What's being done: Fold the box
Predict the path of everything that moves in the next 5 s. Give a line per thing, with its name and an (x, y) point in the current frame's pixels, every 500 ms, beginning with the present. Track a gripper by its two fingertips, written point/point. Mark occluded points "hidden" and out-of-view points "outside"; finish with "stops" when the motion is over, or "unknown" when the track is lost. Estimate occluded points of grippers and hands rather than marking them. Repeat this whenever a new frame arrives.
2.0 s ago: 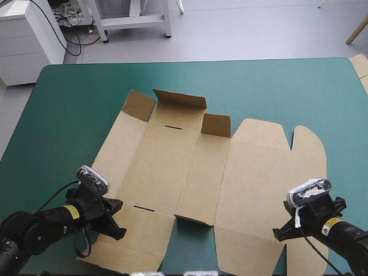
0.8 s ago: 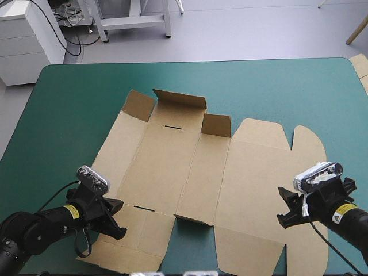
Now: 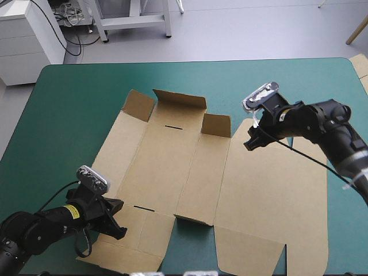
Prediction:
brown cardboard box: (210, 186) (210, 186) (210, 186) (210, 186) (208, 185) (202, 185) (194, 188) stops
left gripper: (123, 203)/(125, 231) (124, 203)/(126, 231) (125, 203)/(126, 231) (125, 203)/(127, 231) (125, 200)/(127, 228) (125, 194)/(126, 223) (125, 189)/(126, 220) (125, 189)/(127, 219) (125, 189)/(126, 219) (122, 182)/(124, 215) (113, 166)/(117, 199)
right gripper: (246, 145)/(251, 130) (232, 139)/(238, 125) (219, 132)/(225, 121) (212, 132)/(217, 124) (213, 131)/(215, 127) (206, 132)/(207, 129) (190, 137)/(190, 134) (187, 137)/(187, 133) (187, 139)/(188, 130) (196, 133)/(195, 121) (223, 109)/(231, 97)

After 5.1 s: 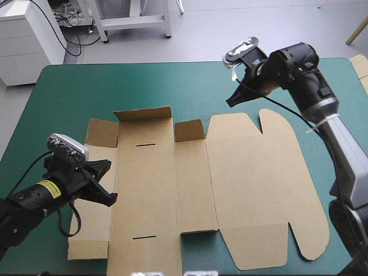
left gripper: (110, 163)/(116, 196) (106, 149)/(120, 170) (103, 146)/(119, 162) (64, 145)/(65, 149) (31, 141)/(32, 146) (24, 141)/(31, 149) (43, 159)/(39, 172) (66, 180)/(48, 198) (80, 191)/(57, 209) (88, 198)/(66, 212) (97, 204)/(78, 215)
right gripper: (229, 104)/(239, 92) (270, 133)/(283, 121) (278, 186)/(292, 168) (278, 204)/(292, 183) (278, 200)/(291, 177) (278, 199)/(291, 176) (278, 199)/(291, 176) stops

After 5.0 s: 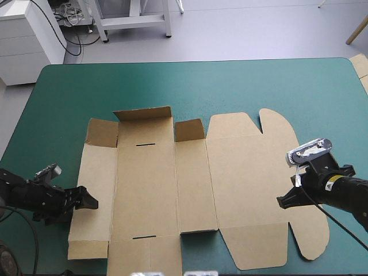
brown cardboard box: (194, 187) (194, 187) (195, 187) (189, 181) (182, 174) (186, 171) (196, 171) (203, 176) (209, 180) (203, 190) (194, 194)
left gripper: (98, 205)/(79, 215) (110, 204)/(87, 218) (107, 214)/(98, 219) (100, 199)/(96, 202) (93, 178)/(90, 181) (104, 155)/(101, 158) (124, 132)/(121, 134) (151, 123)/(148, 123) (165, 118)/(163, 120) (161, 123)/(161, 126) (158, 131)/(158, 134)
right gripper: (278, 202)/(292, 178) (278, 202)/(292, 178) (278, 202)/(292, 178) (279, 200)/(292, 176) (280, 197)/(293, 172) (284, 193)/(298, 165) (291, 189)/(305, 156) (293, 187)/(308, 153) (293, 182)/(309, 149) (297, 182)/(313, 147) (298, 183)/(313, 149)

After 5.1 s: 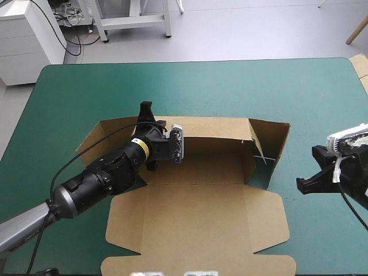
right gripper: (298, 183)/(313, 150) (287, 146)/(294, 123) (273, 108)/(276, 96) (256, 87)/(263, 85) (253, 96)/(258, 103) (251, 113)/(256, 119) (255, 130)/(259, 134) (255, 150)/(259, 152) (250, 155)/(256, 159) (246, 153)/(254, 156) (242, 151)/(253, 153)

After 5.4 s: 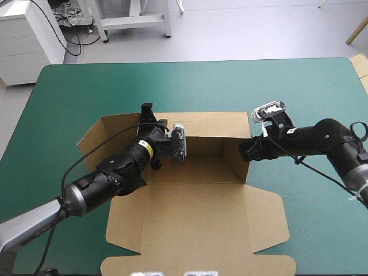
brown cardboard box: (189, 192) (191, 191) (190, 192) (189, 193) (190, 193) (190, 193) (201, 194) (203, 194) (210, 188) (210, 185) (210, 181)
left gripper: (159, 131)/(159, 133) (160, 127)/(159, 137) (169, 129)/(166, 158) (175, 136)/(174, 179) (163, 127)/(172, 177) (151, 117)/(170, 176) (98, 109)/(108, 148) (74, 109)/(89, 145) (72, 108)/(89, 144) (70, 106)/(87, 142) (72, 104)/(93, 134)
right gripper: (239, 150)/(252, 151) (238, 156)/(245, 148) (235, 154)/(242, 149) (233, 154)/(239, 148) (232, 153)/(239, 147) (232, 152)/(238, 147) (244, 158)/(251, 153) (242, 152)/(250, 148) (233, 123)/(240, 121) (236, 118)/(249, 119) (243, 108)/(258, 112)

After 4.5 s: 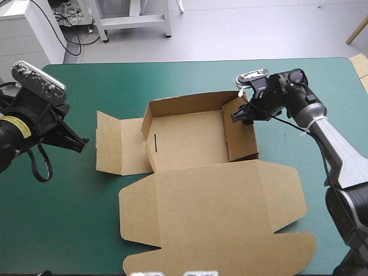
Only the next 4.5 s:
brown cardboard box: (210, 185) (210, 181) (210, 181) (210, 181) (211, 181) (226, 179) (242, 161) (258, 142) (259, 138) (255, 137)
left gripper: (70, 106)/(87, 142) (72, 104)/(93, 134) (78, 105)/(100, 131) (80, 106)/(102, 131) (81, 106)/(102, 131) (80, 107)/(103, 131) (74, 111)/(94, 128) (68, 115)/(86, 126) (72, 133)/(77, 137) (92, 133)/(94, 137)
right gripper: (237, 118)/(250, 119) (244, 107)/(259, 111) (236, 116)/(252, 119) (234, 125)/(254, 123) (238, 129)/(248, 126) (250, 116)/(257, 113) (281, 101)/(289, 100) (313, 87)/(320, 86) (317, 83)/(325, 82) (314, 81)/(322, 81)

